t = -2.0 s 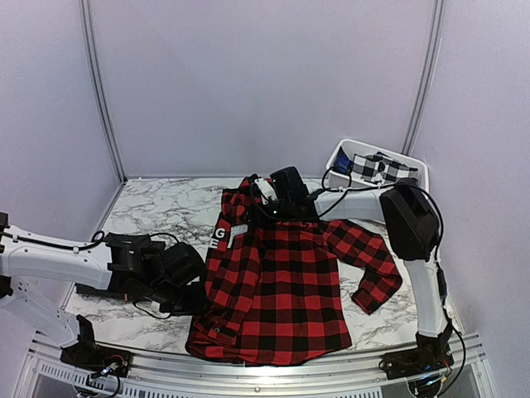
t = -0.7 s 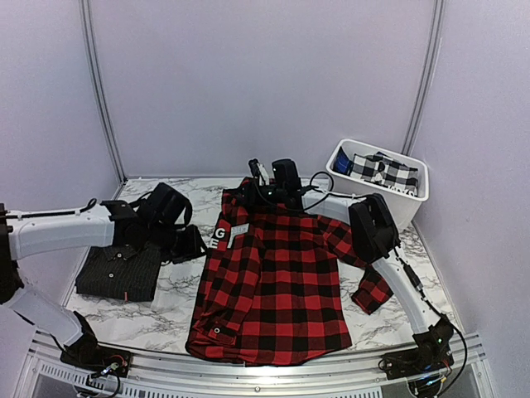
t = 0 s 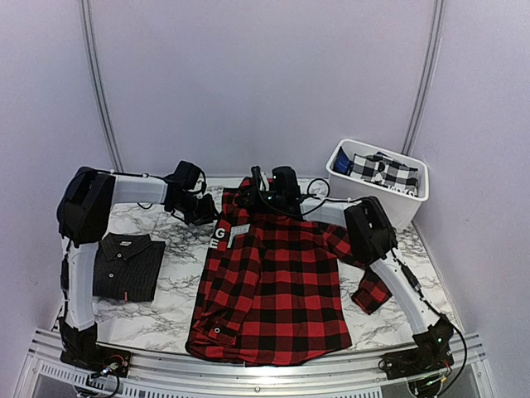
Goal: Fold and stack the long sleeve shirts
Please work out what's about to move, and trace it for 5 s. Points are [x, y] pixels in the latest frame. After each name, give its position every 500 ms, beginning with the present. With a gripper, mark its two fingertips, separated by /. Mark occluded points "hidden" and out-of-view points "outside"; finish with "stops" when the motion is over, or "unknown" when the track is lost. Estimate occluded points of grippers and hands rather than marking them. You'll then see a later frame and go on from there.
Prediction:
robot's left gripper: [213, 221]/[219, 218] [219, 221]/[220, 221] [212, 221]/[218, 218] [221, 222]/[228, 219] [229, 231]/[239, 228] [237, 228]/[239, 228] [233, 227]/[233, 227] [236, 227]/[246, 224] [242, 228]/[242, 228] [232, 219]/[232, 219] [228, 220]/[228, 220]
robot's right gripper: [237, 200]/[237, 200] [243, 186]/[243, 186] [245, 192]/[258, 194] [274, 215]/[283, 215] [272, 230]/[281, 229] [264, 239]/[274, 238] [262, 241]/[272, 240] [263, 247]/[272, 246] [263, 247]/[272, 246] [263, 246]/[271, 245] [265, 245]/[265, 245]

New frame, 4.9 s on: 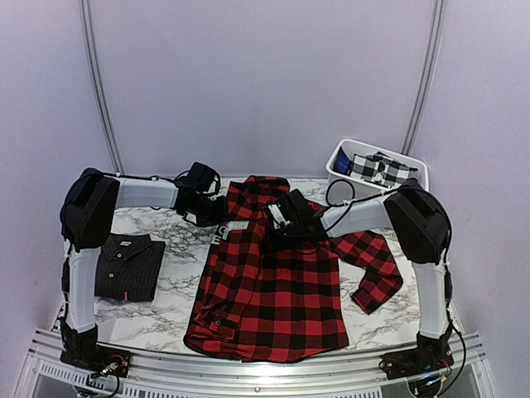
red and black plaid shirt: [279, 274] [279, 274] [279, 274] [279, 274] [282, 274] [276, 291] [274, 293] [272, 289] [267, 282] [265, 280] [265, 278]
robot's left gripper: [228, 219]/[228, 219] [225, 224]/[225, 224] [216, 221]/[227, 218] [217, 246]/[221, 245] [226, 293]/[227, 293] [217, 323]/[219, 323] [218, 261]/[222, 260] [213, 227]/[214, 227] [206, 215]/[207, 215] [210, 212]/[212, 211] [213, 207]/[218, 205]
robot's right gripper: [262, 245]/[266, 244] [271, 244]/[271, 244] [272, 241]/[278, 240] [260, 235]/[267, 233] [254, 258]/[264, 255] [235, 286]/[249, 279] [267, 251]/[284, 246] [295, 265]/[312, 261] [302, 289]/[319, 285] [308, 328]/[325, 324] [291, 316]/[310, 313]

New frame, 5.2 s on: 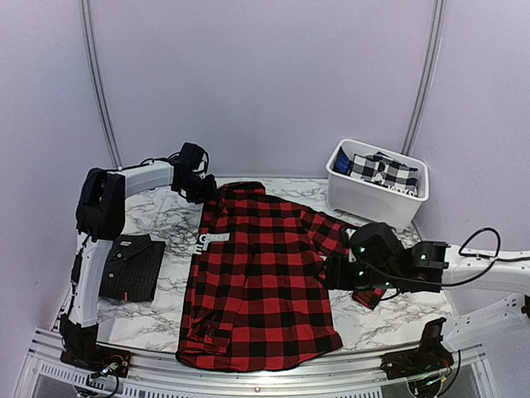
robot's left gripper: [211, 199]/[219, 197] [225, 194]/[235, 191] [229, 224]/[239, 221] [227, 222]/[238, 220] [227, 221]/[237, 218] [228, 221]/[239, 219] [229, 220]/[239, 217] [230, 219]/[239, 216] [228, 227]/[238, 224] [229, 233]/[239, 230] [239, 246]/[249, 245]
robot's right gripper: [315, 274]/[335, 276] [361, 267]/[380, 275] [365, 277]/[381, 285] [369, 280]/[383, 287] [376, 284]/[393, 292] [369, 289]/[384, 295] [374, 290]/[374, 290] [382, 243]/[382, 243] [290, 271]/[294, 269] [301, 265]/[320, 263] [292, 275]/[308, 275]

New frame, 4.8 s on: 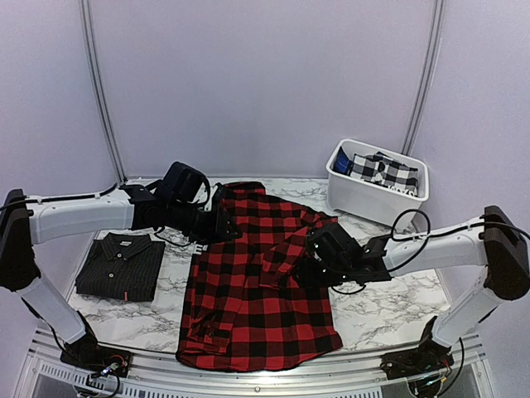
red and black plaid shirt: [258, 279] [258, 279] [258, 279] [258, 279] [258, 279] [258, 279] [258, 278] [258, 271] [249, 265] [237, 267] [234, 267]
robot's left gripper: [232, 238]/[242, 236] [263, 268]/[275, 272] [274, 281]/[289, 291] [276, 280]/[283, 285] [283, 274]/[283, 274] [280, 241]/[280, 241] [279, 230]/[279, 230] [269, 178]/[269, 178] [215, 132]/[215, 132] [176, 124]/[176, 124] [169, 125]/[169, 125]
robot's right gripper: [293, 275]/[311, 275] [310, 264]/[324, 268] [324, 262]/[338, 266] [326, 271]/[341, 274] [319, 298]/[334, 299] [330, 338]/[343, 337] [334, 343]/[342, 344] [334, 341]/[334, 341] [308, 338]/[308, 338] [266, 345]/[266, 345] [249, 347]/[249, 347]

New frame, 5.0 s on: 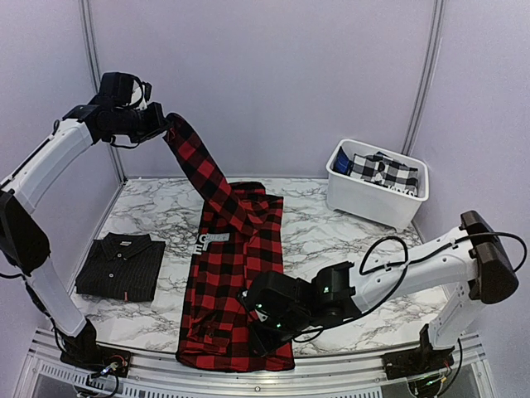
red and black plaid shirt: [234, 267] [234, 268] [235, 271] [238, 278] [238, 281] [238, 281] [238, 281] [238, 281] [238, 281] [238, 280] [240, 275]
robot's left gripper: [169, 125]/[169, 125] [163, 126]/[163, 126] [174, 142]/[174, 142] [222, 202]/[222, 202] [246, 287]/[246, 287] [252, 316]/[252, 316] [247, 316]/[264, 321] [212, 243]/[230, 239] [221, 211]/[227, 209] [217, 211]/[220, 209] [207, 206]/[210, 204]
robot's right gripper: [249, 347]/[249, 347] [246, 349]/[246, 349] [239, 348]/[248, 345] [275, 253]/[290, 254] [289, 250]/[304, 250] [286, 262]/[301, 262] [288, 268]/[302, 268] [273, 235]/[287, 233] [248, 202]/[259, 202] [248, 215]/[257, 217] [256, 204]/[264, 208]

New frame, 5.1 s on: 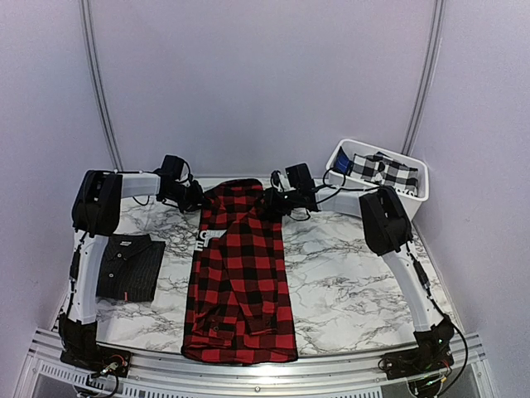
red and black plaid shirt: [240, 275] [240, 275] [240, 275] [241, 265] [243, 257] stops
robot's left gripper: [207, 205]/[210, 202] [236, 202]/[241, 199] [241, 227]/[244, 226] [243, 217]/[246, 216] [242, 211]/[248, 206] [215, 220]/[224, 214] [206, 291]/[211, 289] [204, 304]/[210, 302] [185, 304]/[199, 301] [194, 305]/[204, 302] [204, 311]/[211, 309]
robot's right gripper: [256, 204]/[265, 208] [269, 192]/[279, 195] [283, 211]/[294, 214] [286, 214]/[297, 216] [281, 226]/[293, 227] [288, 249]/[300, 249] [286, 266]/[298, 267] [288, 283]/[300, 284] [288, 301]/[304, 304] [283, 297]/[296, 303] [282, 296]/[296, 302]

